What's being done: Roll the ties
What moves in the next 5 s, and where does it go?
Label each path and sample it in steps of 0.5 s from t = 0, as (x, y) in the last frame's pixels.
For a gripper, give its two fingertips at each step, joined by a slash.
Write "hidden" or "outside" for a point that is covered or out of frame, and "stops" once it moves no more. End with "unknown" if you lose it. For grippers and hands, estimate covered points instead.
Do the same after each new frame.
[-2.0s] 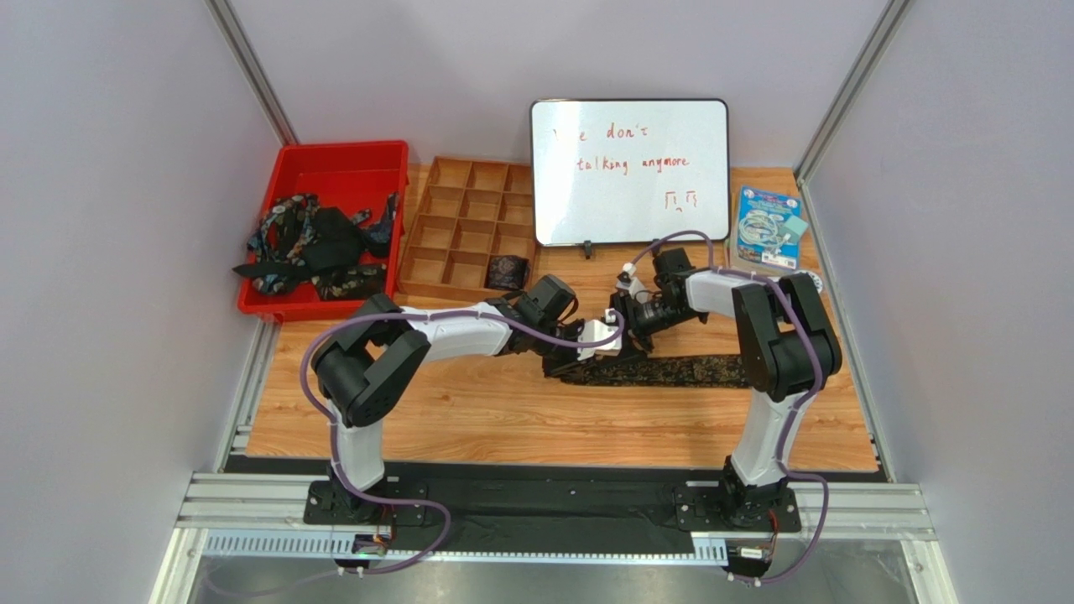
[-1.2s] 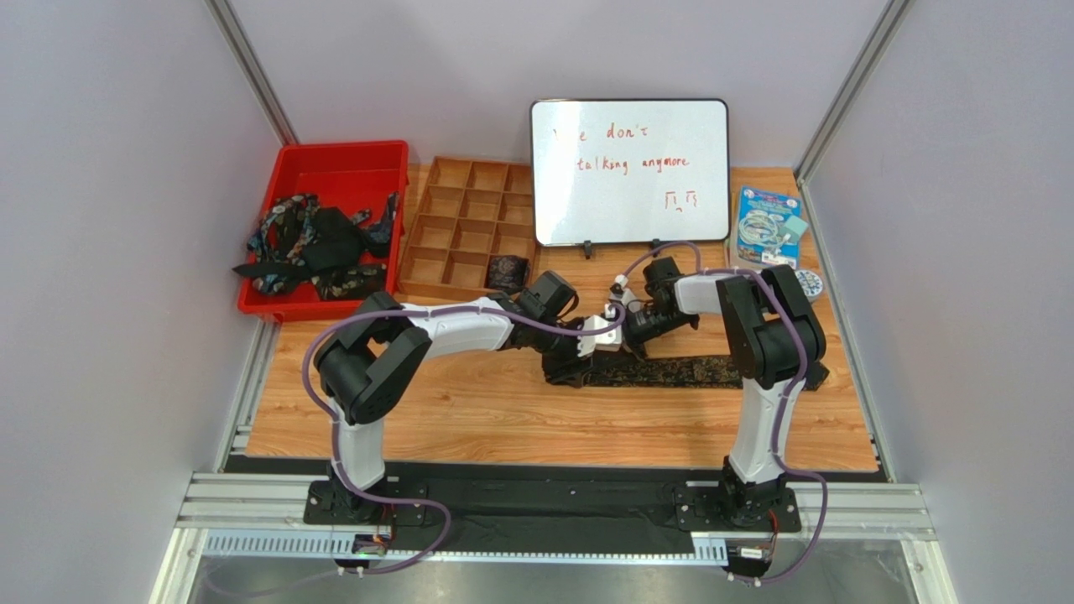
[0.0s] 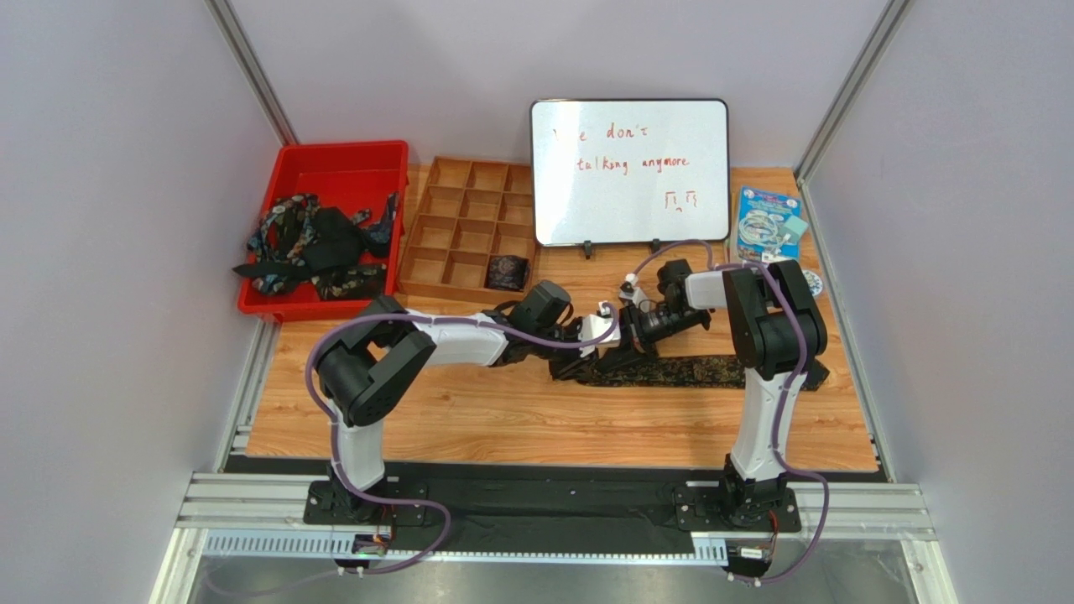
dark patterned tie: (693, 371) (693, 371) (693, 371) (693, 371) (694, 370) (696, 369) (690, 362) (684, 355) stops
robot's left gripper: (591, 367)/(592, 376) (587, 365)/(588, 375) (586, 365)/(587, 376) (572, 357)/(576, 386) (594, 354)/(597, 382) (598, 362)/(599, 374) (590, 360)/(592, 372) (585, 350)/(585, 362) stops
robot's right gripper: (602, 368)/(602, 368) (601, 358)/(611, 365) (594, 367)/(595, 367) (607, 368)/(607, 368) (613, 369)/(613, 369) (614, 362)/(618, 367) (633, 375)/(636, 377) (628, 362)/(631, 364) (618, 356)/(625, 362) (591, 351)/(601, 358) (598, 359)/(598, 359)

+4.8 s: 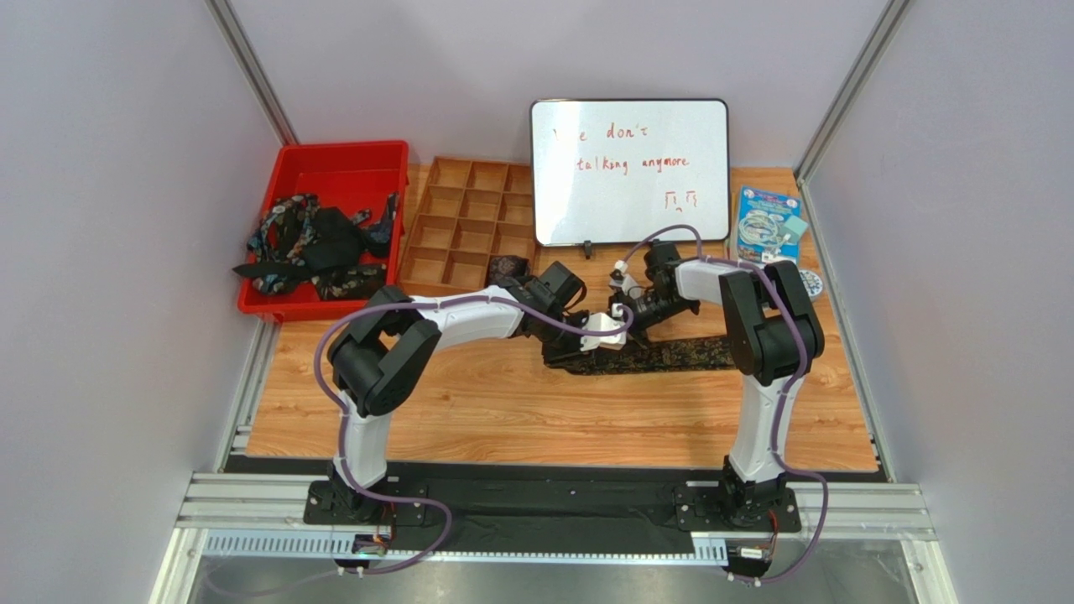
dark patterned tie: (681, 352) (681, 352) (681, 352) (680, 354) (677, 362) (675, 373) (675, 374) (668, 365) stops
robot's left gripper: (577, 355)/(576, 370) (584, 340)/(586, 368) (597, 351)/(599, 367) (594, 355)/(595, 368) (580, 357)/(581, 370) (576, 360)/(576, 373) (576, 360)/(577, 373) (572, 358)/(574, 379) (563, 345)/(569, 371) (579, 356)/(583, 378) (580, 362)/(581, 373)
robot's right gripper: (593, 357)/(593, 357) (606, 361)/(606, 361) (607, 361)/(607, 361) (604, 361)/(606, 363) (623, 358)/(626, 360) (623, 360)/(627, 363) (584, 356)/(593, 364) (584, 364)/(584, 364) (590, 362)/(591, 362) (592, 363)/(592, 363) (599, 356)/(605, 361)

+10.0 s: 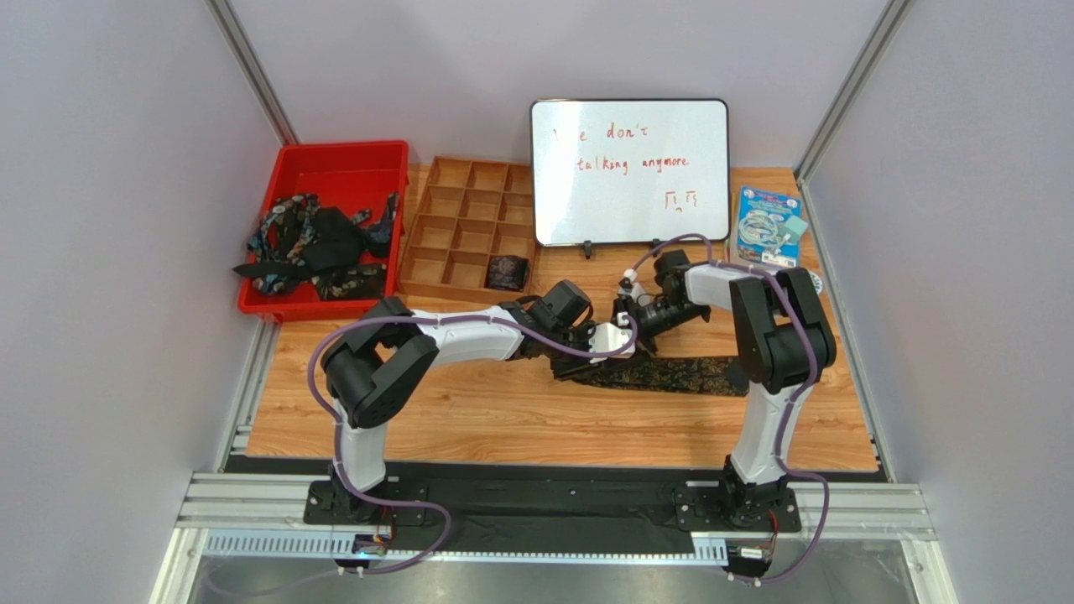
dark patterned tie: (658, 372) (658, 372) (656, 374) (654, 377) (653, 377) (659, 377) (663, 375) (657, 361) (645, 355) stops
robot's left gripper: (586, 365)/(586, 379) (586, 365)/(586, 379) (583, 365)/(584, 379) (583, 364)/(583, 382) (571, 363)/(573, 394) (593, 359)/(595, 378) (597, 363)/(598, 369) (591, 352)/(592, 358) (579, 361)/(580, 368) stops
robot's right gripper: (594, 360)/(602, 367) (588, 358)/(596, 366) (584, 366)/(588, 369) (589, 367)/(589, 367) (601, 368)/(601, 368) (603, 371)/(603, 371) (635, 360)/(640, 364) (643, 376)/(646, 377) (639, 370)/(642, 372) (603, 340)/(604, 341) (592, 354)/(596, 358)

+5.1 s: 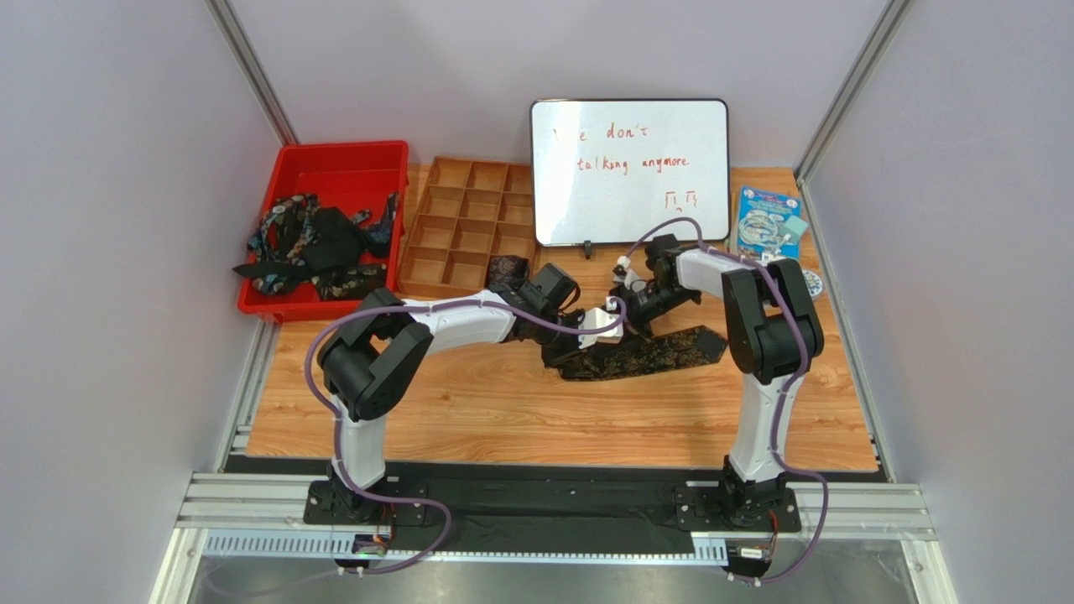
robot's left gripper: (579, 362)/(579, 368) (578, 360)/(579, 367) (578, 359)/(579, 365) (578, 358)/(579, 365) (577, 358)/(578, 365) (573, 355)/(576, 369) (560, 349)/(572, 382) (579, 348)/(589, 379) (595, 348)/(602, 368) (592, 354)/(595, 367) (587, 356)/(589, 373)

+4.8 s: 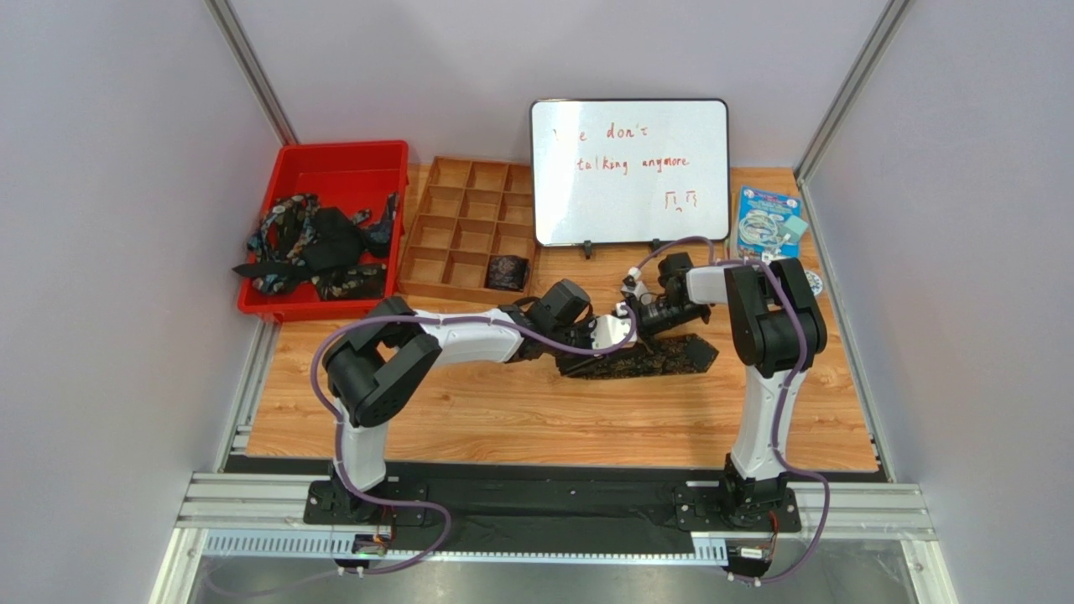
robot's left gripper: (589, 357)/(591, 370) (575, 358)/(579, 382) (582, 363)/(586, 377) (584, 364)/(585, 371) (583, 364)/(585, 371) (582, 364)/(583, 372) (574, 358)/(577, 378) (569, 343)/(579, 375) (599, 352)/(606, 378) stops
robot's right gripper: (601, 359)/(601, 359) (606, 362)/(606, 362) (606, 362)/(606, 362) (608, 356)/(611, 358) (610, 339)/(620, 346) (593, 358)/(602, 366) (597, 363)/(597, 363) (608, 363)/(608, 363) (612, 365)/(612, 365) (614, 363)/(617, 365) (610, 353)/(618, 358)

